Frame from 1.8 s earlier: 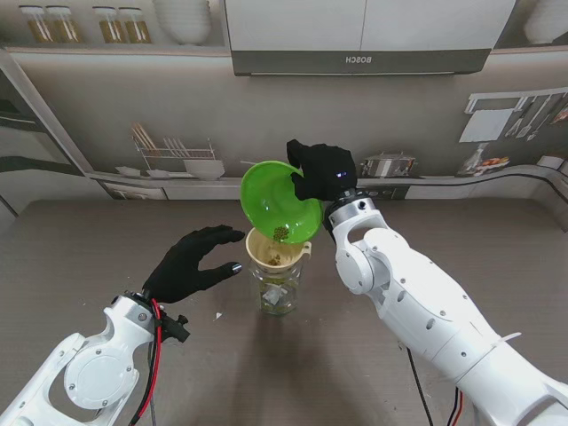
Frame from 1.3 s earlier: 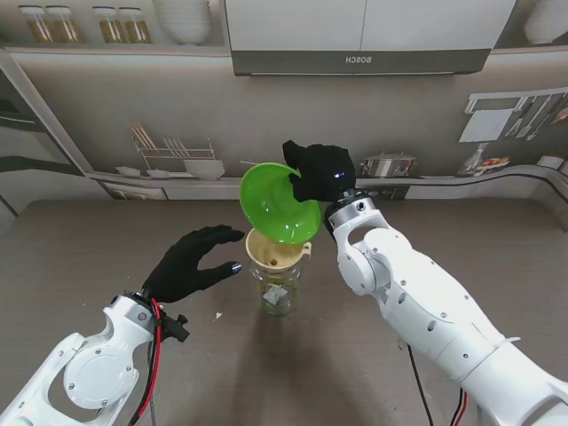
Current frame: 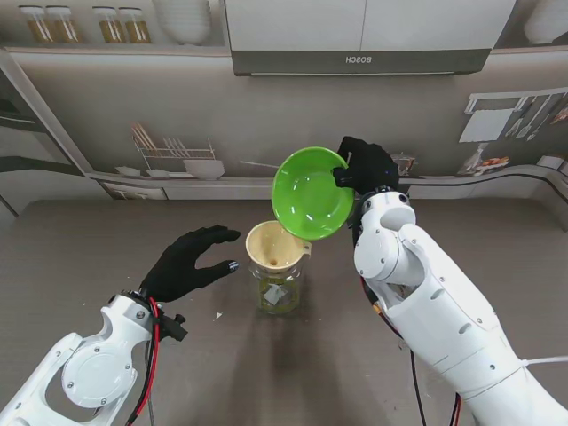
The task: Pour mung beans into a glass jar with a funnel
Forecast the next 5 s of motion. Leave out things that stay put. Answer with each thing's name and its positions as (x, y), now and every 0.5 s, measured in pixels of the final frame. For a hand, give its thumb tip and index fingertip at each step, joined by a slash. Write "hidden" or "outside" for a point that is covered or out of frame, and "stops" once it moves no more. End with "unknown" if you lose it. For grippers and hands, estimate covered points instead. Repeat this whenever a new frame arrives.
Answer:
green plastic bowl: (312, 193) (338, 209) (351, 227) (345, 250) (338, 267) (338, 274) (341, 277) (343, 282) stops
right hand: (335, 172)/(338, 157) (359, 190)/(363, 174) (370, 209)/(374, 192) (363, 232)/(368, 216) (357, 250)/(361, 234) (357, 261)/(360, 243) (359, 268)/(362, 248) (358, 267)/(364, 251) (358, 249)/(368, 233) (319, 220)/(331, 204) (279, 223)/(291, 205)

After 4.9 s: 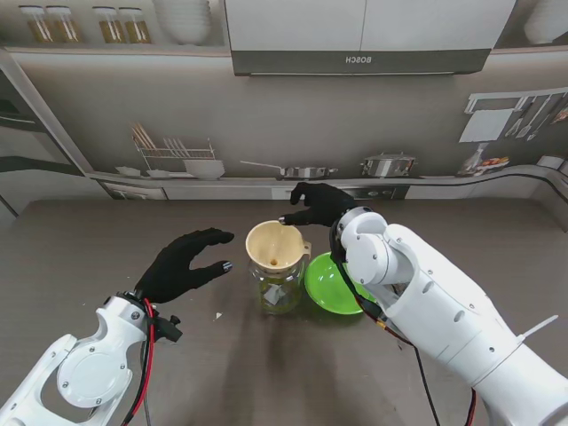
beige funnel: (276, 248) (276, 248) (276, 248) (277, 248) (274, 248) (271, 239) (285, 243) (296, 272) (302, 309) (302, 332) (302, 338)
right hand: (280, 220)/(293, 202) (274, 237)/(282, 215) (279, 243)/(276, 221) (280, 240)/(270, 220) (277, 233)/(267, 218) (274, 225)/(267, 208) (288, 227)/(284, 209) (295, 253)/(291, 236) (296, 289)/(291, 274) (295, 311)/(287, 297) (293, 317)/(285, 304)

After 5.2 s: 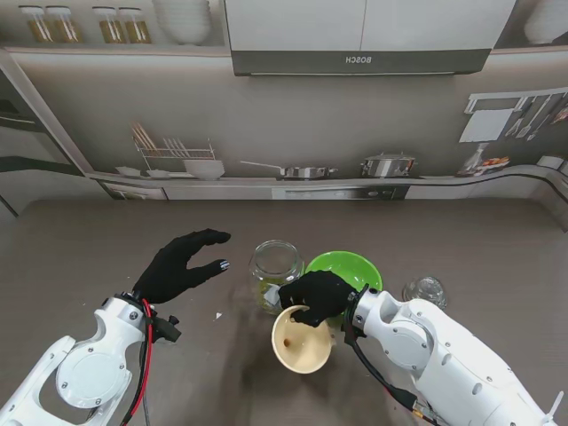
beige funnel: (302, 339) (308, 348) stops
left hand: (227, 264)/(229, 236) (227, 264)/(230, 237) (228, 265)/(230, 237) (228, 265)/(230, 237) (228, 265)/(231, 238) (228, 266)/(231, 238) (228, 266)/(231, 238) (229, 266)/(232, 238) (233, 268)/(236, 241) (235, 269)/(238, 243) (237, 270)/(241, 246)
right hand: (293, 318)/(284, 305) (298, 327)/(290, 316) (304, 331)/(294, 320) (309, 332)/(298, 320) (312, 335)/(297, 318) (315, 335)/(297, 313) (323, 330)/(304, 304) (356, 306)/(345, 277) (399, 302)/(393, 272) (410, 304)/(405, 272) (423, 307)/(417, 272)

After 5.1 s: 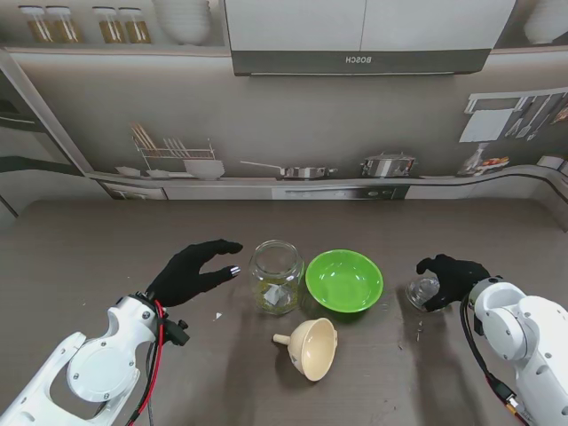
left hand: (238, 271)/(241, 247) (239, 272)/(242, 248) (240, 273)/(243, 250) (240, 274)/(244, 252) (240, 275)/(244, 252) (240, 276)/(244, 253) stops
right hand: (425, 307)/(420, 272) (425, 311)/(422, 275) (423, 312)/(419, 276) (420, 313)/(415, 279) (419, 309)/(413, 280) (422, 307)/(412, 280) (421, 307)/(411, 281) (419, 306)/(411, 282) (415, 307)/(410, 282) (411, 309)/(411, 283) (409, 310)/(412, 284)

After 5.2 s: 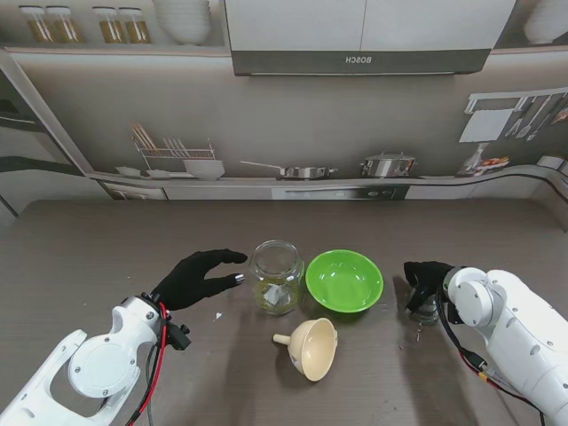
glass jar lid: (424, 304) (424, 304) (424, 304) (424, 303) (424, 303) (424, 302) (424, 298) (421, 283) (400, 258) (360, 238) (323, 231)
left hand: (242, 278)/(246, 257) (243, 278)/(246, 258) (243, 278)/(246, 258) (243, 278)/(246, 258) (242, 278)/(245, 258) (242, 278)/(244, 258) (241, 278)/(243, 258) (239, 277)/(243, 258) (235, 276)/(238, 256) (228, 274)/(231, 253) (224, 272)/(227, 251)
right hand: (407, 310)/(413, 285) (406, 308)/(414, 285) (405, 308)/(414, 286) (405, 308)/(414, 286) (404, 307)/(414, 285) (404, 305)/(414, 284) (403, 300)/(414, 280) (400, 286)/(412, 265) (379, 260)/(391, 239) (338, 239)/(351, 219) (301, 233)/(316, 212)

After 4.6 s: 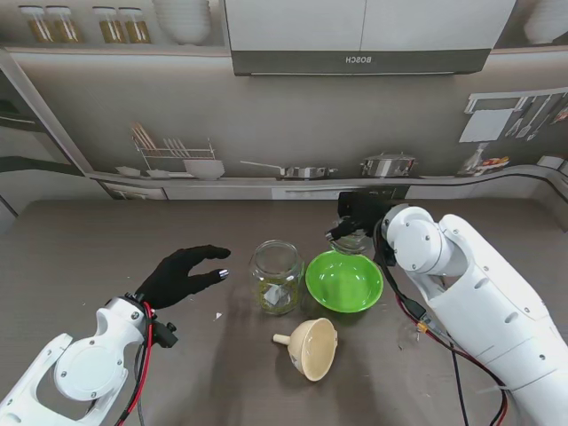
glass jar lid: (351, 234) (315, 230) (289, 236) (278, 245) (274, 251) stops
left hand: (226, 273)/(229, 252) (224, 272)/(227, 250) (220, 270)/(223, 249) (217, 270)/(220, 248) (217, 270)/(219, 248) (217, 270)/(218, 248) (217, 270)/(219, 248) stops
right hand: (328, 236)/(342, 216) (294, 232)/(308, 211) (269, 237)/(282, 215) (257, 247)/(269, 224) (254, 256)/(264, 231) (256, 261)/(262, 235) (257, 263)/(261, 237) (260, 264)/(261, 239) (262, 262)/(258, 241) (264, 263)/(254, 239) (267, 263)/(253, 235)

